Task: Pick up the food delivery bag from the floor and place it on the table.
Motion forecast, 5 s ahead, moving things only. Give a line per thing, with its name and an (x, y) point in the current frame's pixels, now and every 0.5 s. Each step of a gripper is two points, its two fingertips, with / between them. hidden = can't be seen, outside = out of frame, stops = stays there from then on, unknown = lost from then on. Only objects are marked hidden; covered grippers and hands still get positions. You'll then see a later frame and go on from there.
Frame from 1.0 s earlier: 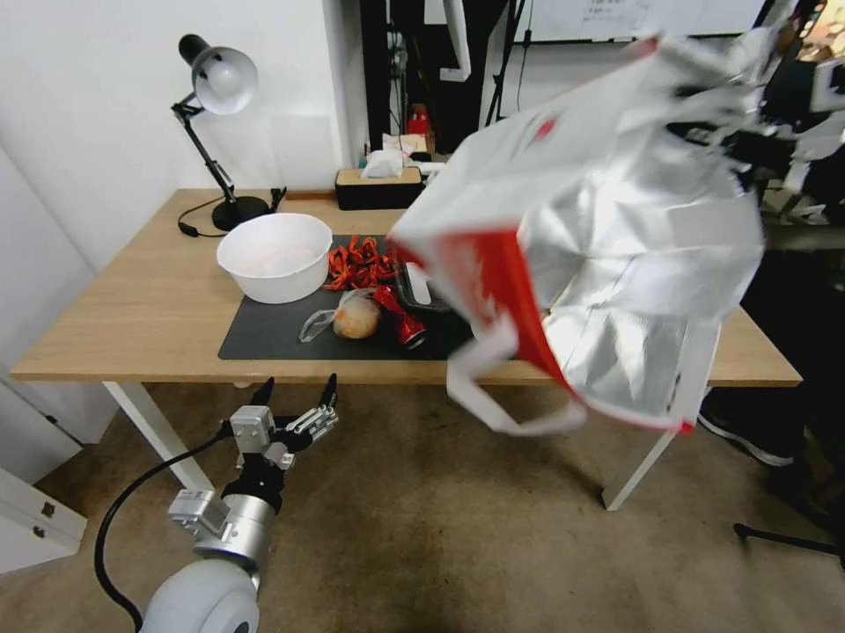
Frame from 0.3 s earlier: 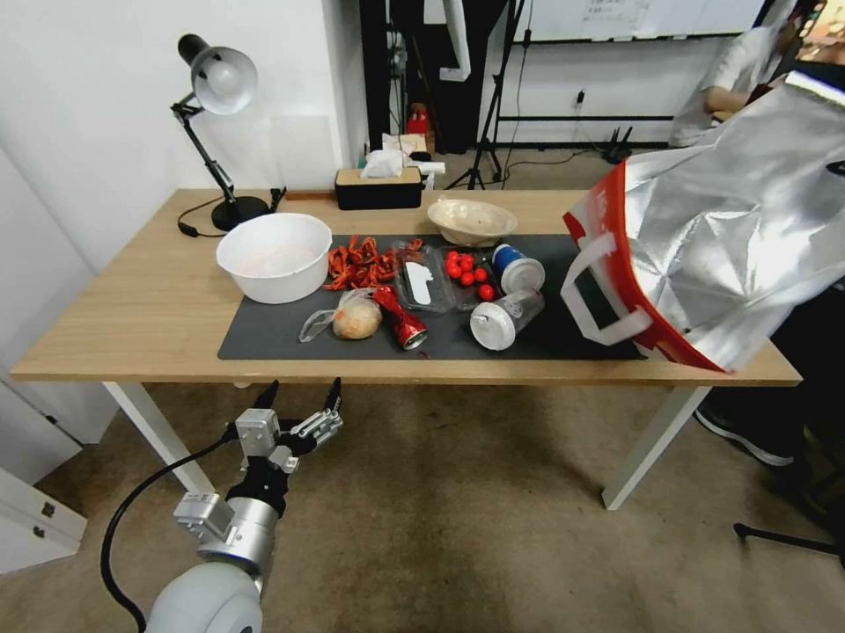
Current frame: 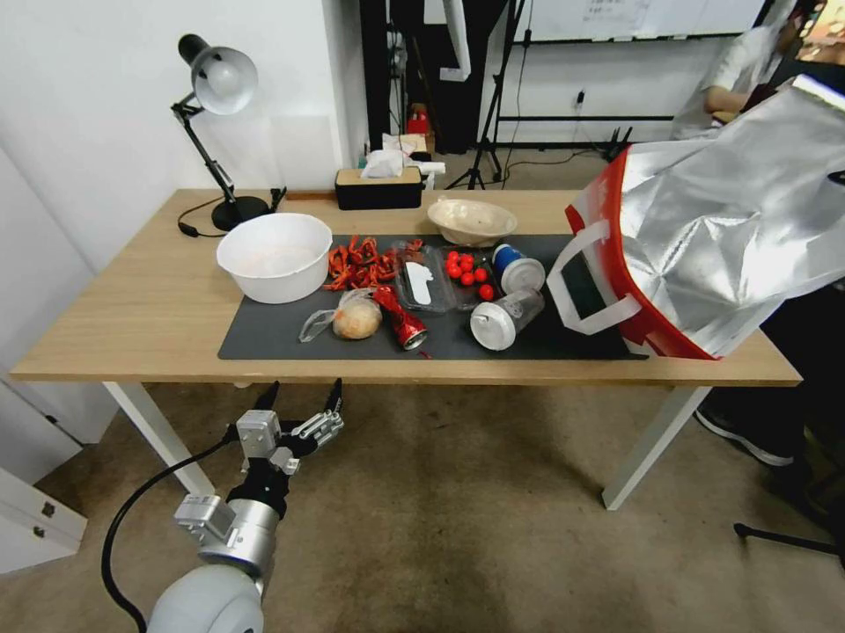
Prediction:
red and white food delivery bag: (710, 227) (689, 220) (675, 218) (671, 218) (668, 219) (664, 217) (657, 219) (650, 224) stops
robot's left gripper: (281, 382)/(341, 379) (278, 384)/(338, 381) (277, 382)/(337, 379) (275, 380)/(335, 377) (276, 380)/(336, 376) (276, 380)/(336, 375) (274, 378)/(335, 374) (275, 374)/(337, 370) (273, 359)/(335, 357) (245, 350)/(312, 346) (252, 349)/(319, 348)
robot's right gripper: (839, 176)/(839, 176) (776, 217)/(776, 217) (769, 221)/(769, 221) (747, 234)/(746, 234) (745, 224)/(745, 224) (749, 217)/(729, 208) (780, 202)/(723, 184) (818, 161)/(748, 147) (790, 144)/(711, 140) (741, 197)/(662, 197) (750, 321)/(664, 310)

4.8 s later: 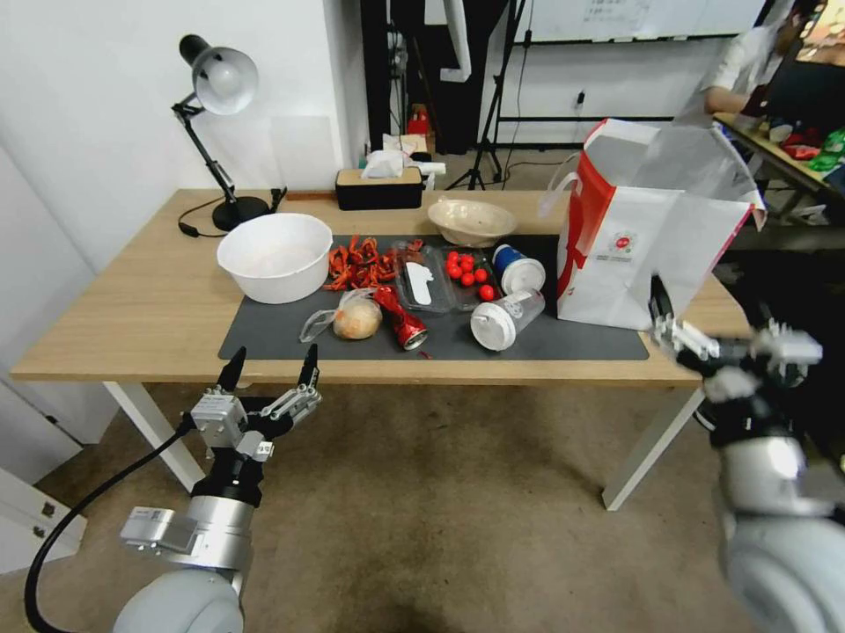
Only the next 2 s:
robot's left gripper: (247, 348)/(315, 345) (257, 348)/(325, 347) (260, 354)/(327, 354) (265, 390)/(330, 392) (264, 391)/(329, 393)
robot's right gripper: (740, 277)/(657, 272) (763, 349)/(671, 334) (730, 384)/(640, 373) (687, 394)/(611, 391) (671, 394)/(600, 395)

